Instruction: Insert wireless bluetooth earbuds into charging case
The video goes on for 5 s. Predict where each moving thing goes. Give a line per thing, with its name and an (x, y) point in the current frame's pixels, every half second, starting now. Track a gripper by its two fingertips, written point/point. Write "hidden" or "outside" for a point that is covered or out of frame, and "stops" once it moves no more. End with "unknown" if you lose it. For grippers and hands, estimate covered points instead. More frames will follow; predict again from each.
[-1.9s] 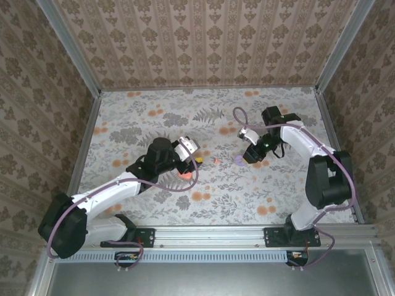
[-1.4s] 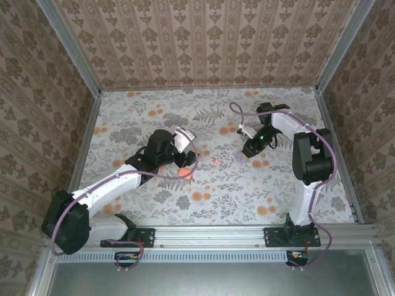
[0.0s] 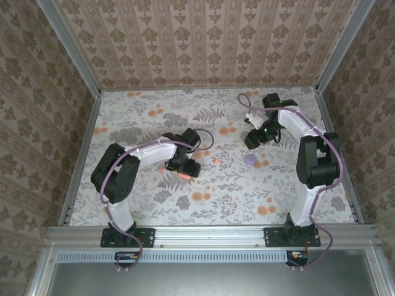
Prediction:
pink charging case: (185, 174) (185, 174) (188, 171) (193, 165) (199, 163) (203, 165) (206, 165) (209, 160) (211, 156) (214, 154) (214, 163)
robot's left gripper: (179, 170)/(195, 174) (181, 171)/(192, 173) (186, 166)/(196, 169) (195, 159)/(204, 162) (201, 159)/(207, 168) (205, 159)/(210, 170) (206, 158)/(211, 169) (205, 157)/(210, 169) (202, 150)/(209, 169) (200, 153)/(204, 171) (202, 154)/(204, 172)
robot's right gripper: (247, 146)/(256, 141) (242, 140)/(251, 134) (231, 142)/(239, 137) (223, 146)/(231, 144) (218, 153)/(226, 154) (209, 163)/(216, 165) (203, 165)/(209, 166) (204, 166)/(206, 166) (208, 159)/(210, 158) (217, 157)/(218, 154) (221, 166)/(220, 162)

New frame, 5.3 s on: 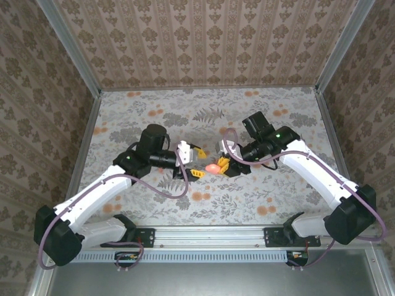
pink charging case: (214, 168) (211, 169) (210, 169) (210, 168) (211, 167) (212, 164) (213, 161) (206, 154) (170, 133) (134, 138) (127, 141)
robot's left gripper: (207, 158)/(206, 173) (210, 163)/(208, 175) (210, 167)/(209, 176) (210, 168)/(209, 173) (212, 168)/(212, 172) (214, 163)/(214, 167) (213, 163)/(213, 167) (205, 156)/(206, 160) (170, 137)/(173, 138) (135, 142)/(138, 141) (126, 146)/(129, 145)
robot's right gripper: (218, 172)/(217, 167) (216, 172)/(215, 167) (214, 172)/(213, 168) (214, 172)/(213, 167) (218, 171)/(219, 153) (214, 165)/(216, 148) (221, 151)/(225, 137) (222, 138)/(228, 127) (210, 138)/(218, 134) (180, 151)/(189, 150) (157, 163)/(165, 161)

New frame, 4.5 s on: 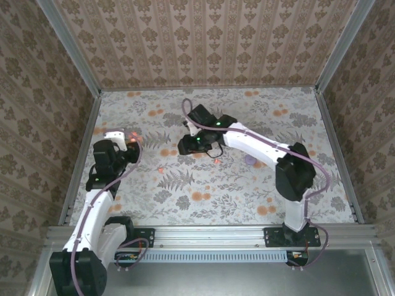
pink charging case: (134, 138) (127, 141) (123, 142) (122, 142) (123, 142) (133, 142) (172, 138) (194, 131) (196, 129) (198, 127) (198, 125)
robot's left gripper: (135, 142)/(138, 141) (126, 146)/(129, 145) (126, 146)/(129, 145) (126, 146)/(129, 145) (126, 146)/(129, 145) (137, 146)/(140, 146) (175, 142)/(178, 143) (197, 134)/(199, 136) (204, 130)/(206, 132) (204, 129)/(206, 131) (202, 126)/(204, 129)
robot's right gripper: (179, 151)/(188, 150) (156, 164)/(165, 161) (156, 169)/(164, 167) (156, 170)/(163, 168) (158, 169)/(162, 168) (167, 165)/(171, 164) (190, 131)/(194, 130) (200, 123)/(203, 122) (200, 120)/(204, 118) stops

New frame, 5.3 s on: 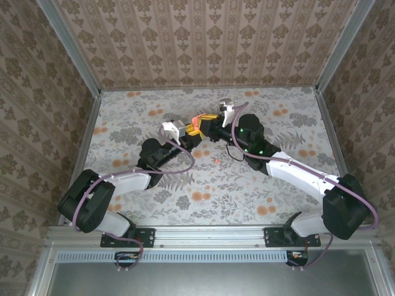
pink charging case: (197, 123) (197, 123) (198, 123) (199, 124) (199, 123) (199, 123) (198, 125) (200, 132) (203, 134) stops
pink earbud: hidden hidden hidden hidden hidden (201, 126) (202, 127) (205, 134) (207, 136) stops
robot's left gripper: (202, 126)/(204, 128) (201, 125)/(203, 127) (202, 127)/(204, 129) (202, 127)/(204, 130) (202, 128)/(204, 130) (201, 126)/(203, 129) (199, 128)/(201, 131) (201, 136)/(202, 139) (203, 138)/(204, 141) stops
robot's right gripper: (198, 119)/(201, 117) (197, 119)/(200, 118) (197, 123)/(200, 121) (198, 124)/(202, 122) (198, 125)/(203, 121) (200, 124)/(205, 121) (203, 127)/(210, 121) (215, 127)/(220, 117) (211, 134)/(212, 124) (207, 132)/(207, 127) (206, 132)/(206, 129)

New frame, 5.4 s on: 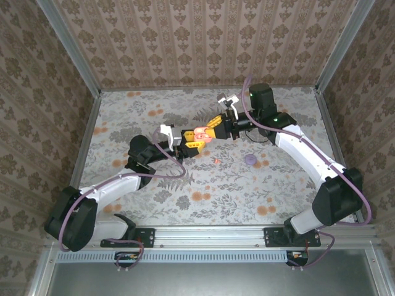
pink charging case: (203, 134) (204, 133) (203, 133) (205, 139) (205, 141) (204, 141) (204, 142) (203, 141) (198, 145) (188, 148) (181, 150)
pink earbud: (206, 136) (207, 135) (207, 135) (208, 142) (207, 143) hidden hidden (206, 143) (202, 146) (192, 149) (184, 151)
robot's left gripper: (204, 136)/(205, 142) (204, 136)/(205, 140) (203, 135)/(205, 139) (205, 142)/(207, 146) (205, 143)/(206, 147) (206, 143)/(207, 147) (205, 144)/(207, 149) (204, 142)/(206, 146) (197, 147)/(199, 151) (187, 151)/(190, 153) (179, 153)/(182, 156)
robot's right gripper: (206, 131)/(206, 129) (206, 131)/(206, 127) (214, 137)/(216, 127) (211, 150)/(211, 140) (206, 148)/(206, 142) (204, 144)/(204, 141) (203, 145)/(203, 143) (205, 145)/(205, 139) (214, 143)/(216, 136) (223, 154)/(225, 147) (220, 148)/(224, 142)

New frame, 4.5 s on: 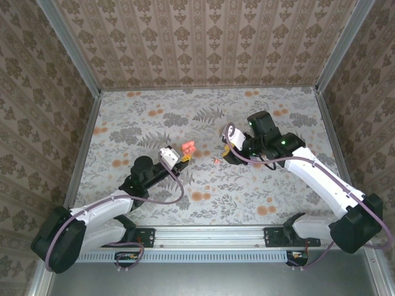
pink charging case: (188, 148) (181, 150) (178, 152) (176, 153) (174, 153) (173, 154) (173, 154) (173, 154) (173, 154) (177, 154) (183, 153)
pink earbud: (192, 149) (184, 151) (181, 153) (179, 154) (177, 155) (177, 155) (177, 155) (177, 155) (177, 155) (181, 155) (187, 154)
robot's left gripper: (187, 151)/(190, 153) (179, 153)/(182, 156) (177, 156)/(180, 158) (174, 156)/(178, 159) (173, 157)/(176, 159) (172, 158)/(175, 161) (171, 158)/(174, 160) (171, 158)/(175, 160) (172, 158)/(175, 160) (174, 158)/(177, 160) (180, 156)/(183, 158)
robot's right gripper: (223, 154)/(225, 148) (221, 148)/(224, 142) (219, 153)/(223, 147) (214, 159)/(219, 153) (213, 162)/(217, 155) (213, 164)/(217, 157) (213, 164)/(216, 158) (214, 163)/(216, 158) (214, 162)/(215, 159) (215, 157)/(217, 154) (216, 149)/(218, 147)

